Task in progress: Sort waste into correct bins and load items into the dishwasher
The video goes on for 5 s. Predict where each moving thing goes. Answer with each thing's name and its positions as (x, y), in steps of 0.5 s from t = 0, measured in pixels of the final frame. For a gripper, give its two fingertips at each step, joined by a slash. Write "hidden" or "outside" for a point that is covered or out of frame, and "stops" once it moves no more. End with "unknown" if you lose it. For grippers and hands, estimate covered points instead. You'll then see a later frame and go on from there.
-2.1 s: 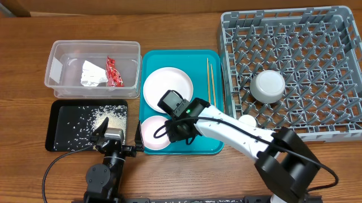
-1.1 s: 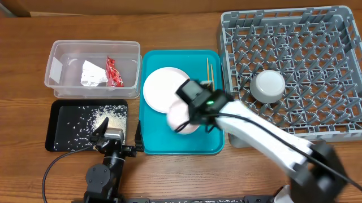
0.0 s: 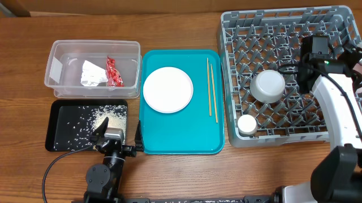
small pink bowl: (360, 76) (337, 76) (323, 73) (317, 71) (325, 68) (315, 74) (305, 81) (300, 83) stops
pale pink plate: (168, 90) (168, 90) (168, 90) (168, 90) (168, 90) (168, 90) (168, 90) (168, 90) (168, 92) (186, 85) (249, 25)
robot's right gripper: outside (336, 81)/(337, 81) (325, 80)/(325, 80) (321, 82)/(321, 82) (341, 78)/(341, 78) (326, 82)/(329, 82) (282, 73)/(298, 75) (183, 93)/(197, 91) (189, 104)/(194, 105) (203, 83)/(203, 83) (290, 41)/(290, 41)

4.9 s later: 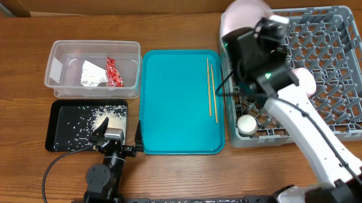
pale pink plate: (247, 24) (257, 30) (267, 36) (271, 38) stops
wooden chopstick: (209, 87) (209, 87) (209, 87) (209, 87) (207, 88) (211, 81) (231, 62) (241, 70) (236, 80) stops
wooden chopstick: (214, 93) (214, 93) (214, 93) (214, 93) (214, 93) (214, 93) (214, 93) (214, 93) (214, 93) (212, 94) (207, 97)
robot's right gripper: (280, 43)/(280, 44) (301, 40)/(301, 40) (274, 40)/(295, 43) (194, 82)/(209, 79) (201, 97)/(212, 95) (203, 104)/(203, 104) (232, 62)/(232, 62) (225, 79)/(237, 77) (198, 87)/(209, 85) (209, 95)/(218, 94) (206, 102)/(206, 102)

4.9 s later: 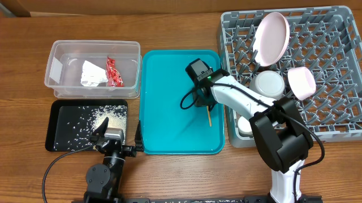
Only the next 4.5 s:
wooden chopstick: (205, 98) (216, 92) (226, 87) (237, 82) stops
robot's right gripper: (207, 100)/(208, 99) (208, 85)/(208, 85) (233, 70)/(234, 70) (229, 77)/(254, 72) (225, 91)/(260, 77) (263, 117)/(302, 104) (278, 109)/(312, 110) (273, 111)/(302, 113) (269, 112)/(298, 114) (269, 112)/(298, 114)

